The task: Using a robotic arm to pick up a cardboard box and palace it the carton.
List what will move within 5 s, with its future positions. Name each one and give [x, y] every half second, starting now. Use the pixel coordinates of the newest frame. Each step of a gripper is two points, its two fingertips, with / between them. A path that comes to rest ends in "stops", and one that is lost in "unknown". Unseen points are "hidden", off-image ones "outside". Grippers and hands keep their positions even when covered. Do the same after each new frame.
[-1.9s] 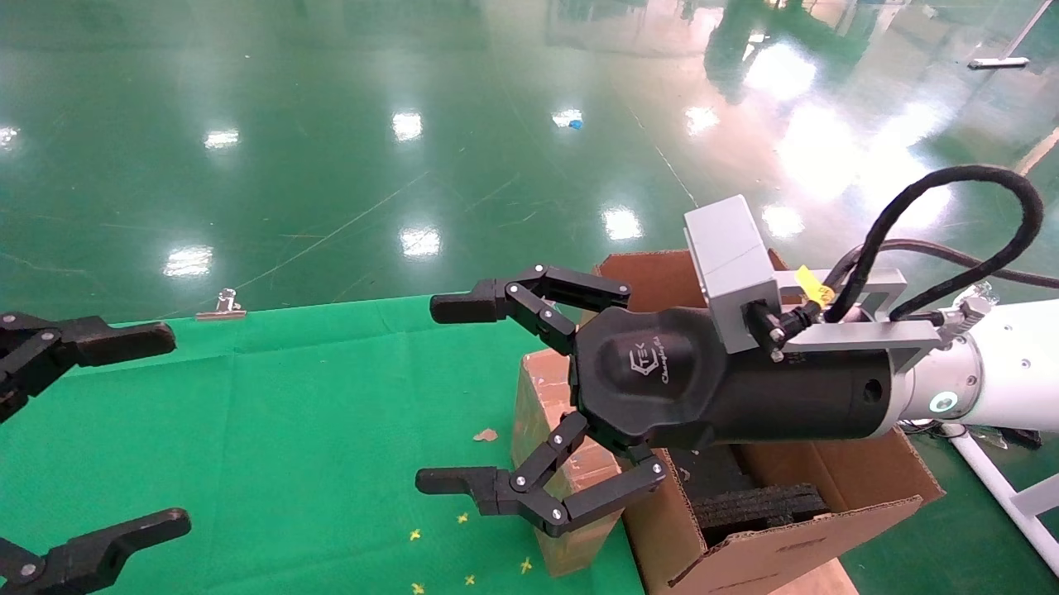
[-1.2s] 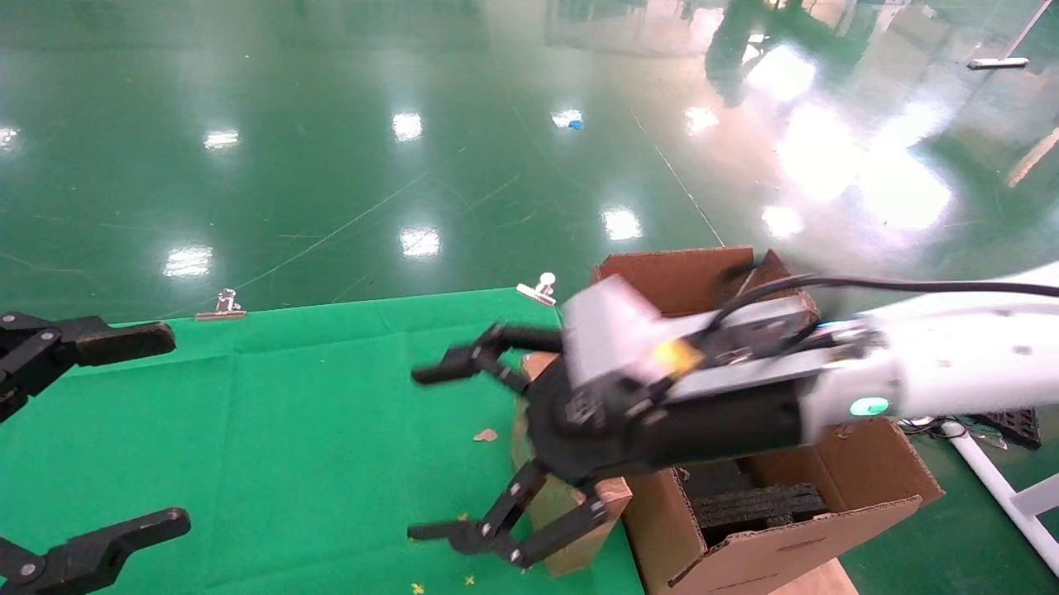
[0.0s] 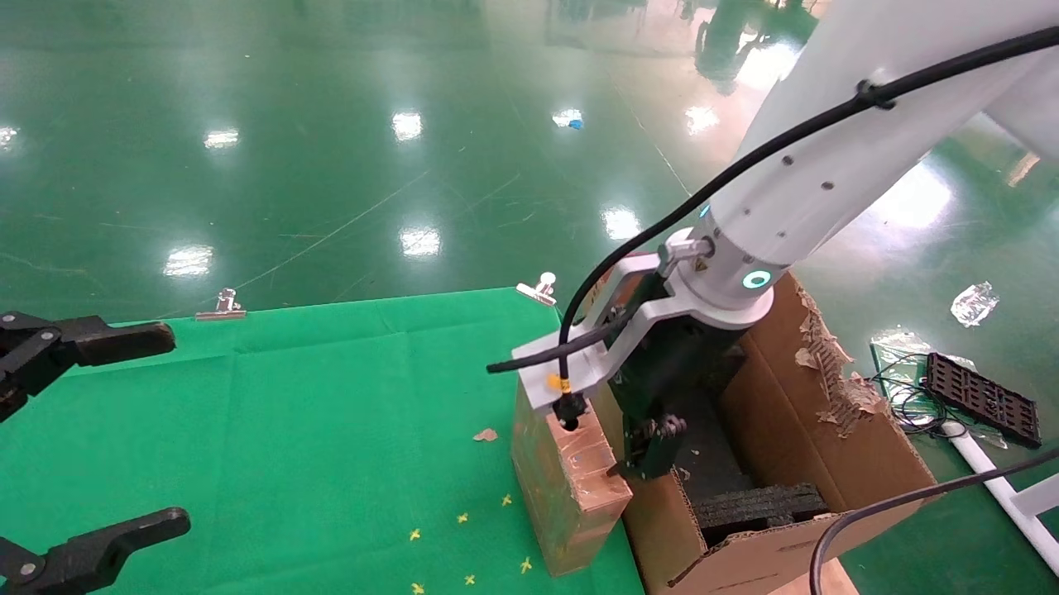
small brown cardboard box: [568, 459] [568, 459] [568, 459] [568, 459] [571, 459] [576, 459] [593, 327] [703, 169] [794, 343] [803, 389] [791, 402]
robot's left gripper: outside/[38, 418] outside/[38, 418] outside/[38, 418] outside/[38, 418] outside/[39, 419] [62, 581]/[55, 428] [86, 532]/[81, 455] [92, 500]/[91, 481] [92, 495]/[92, 486] [92, 504]/[90, 477] [83, 540]/[78, 450]
robot's right gripper: [600, 472]/[567, 397] [609, 480]/[585, 403] [580, 476]/[610, 416] [550, 473]/[593, 426] [556, 477]/[597, 432] [569, 483]/[597, 448] [573, 388]/[586, 374] [705, 241]/[715, 235] [802, 351]/[814, 348] [809, 397]/[821, 395] [792, 419]/[803, 416]

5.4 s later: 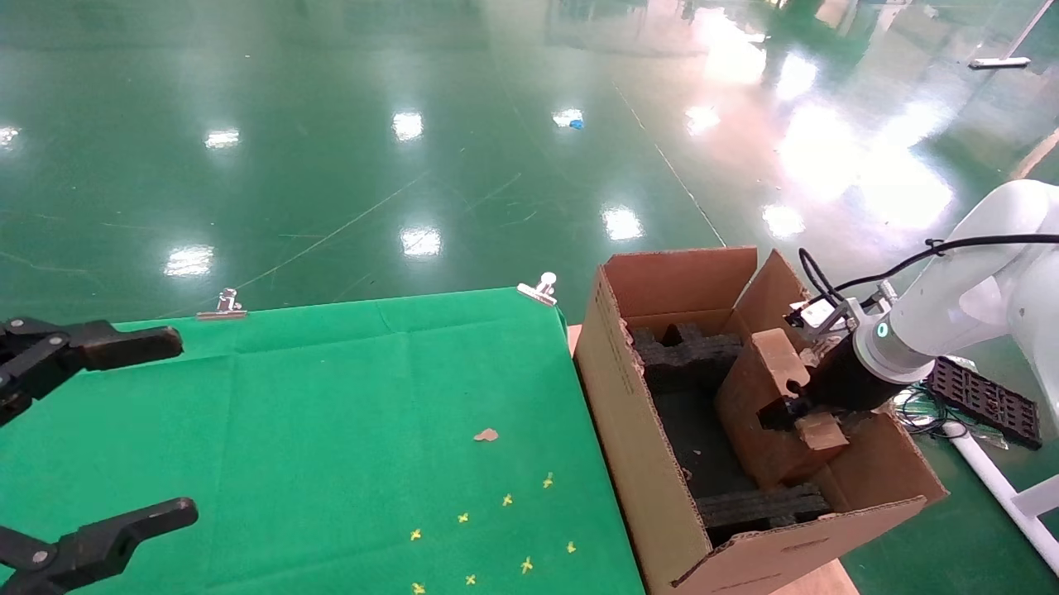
small brown cardboard box: [781, 413] [781, 416] [743, 443] stops
robot's left gripper: [64, 577]/[57, 430] outside/[39, 419] stops
robot's right gripper: [786, 423]/[796, 421] [787, 426]/[803, 423] [769, 418]/[802, 410] [744, 291]/[793, 275] [707, 250]/[756, 230] [579, 314]/[615, 287] [485, 361]/[513, 318] [439, 401]/[457, 326] [440, 476]/[446, 346] [443, 491]/[447, 351] [442, 484]/[446, 349]

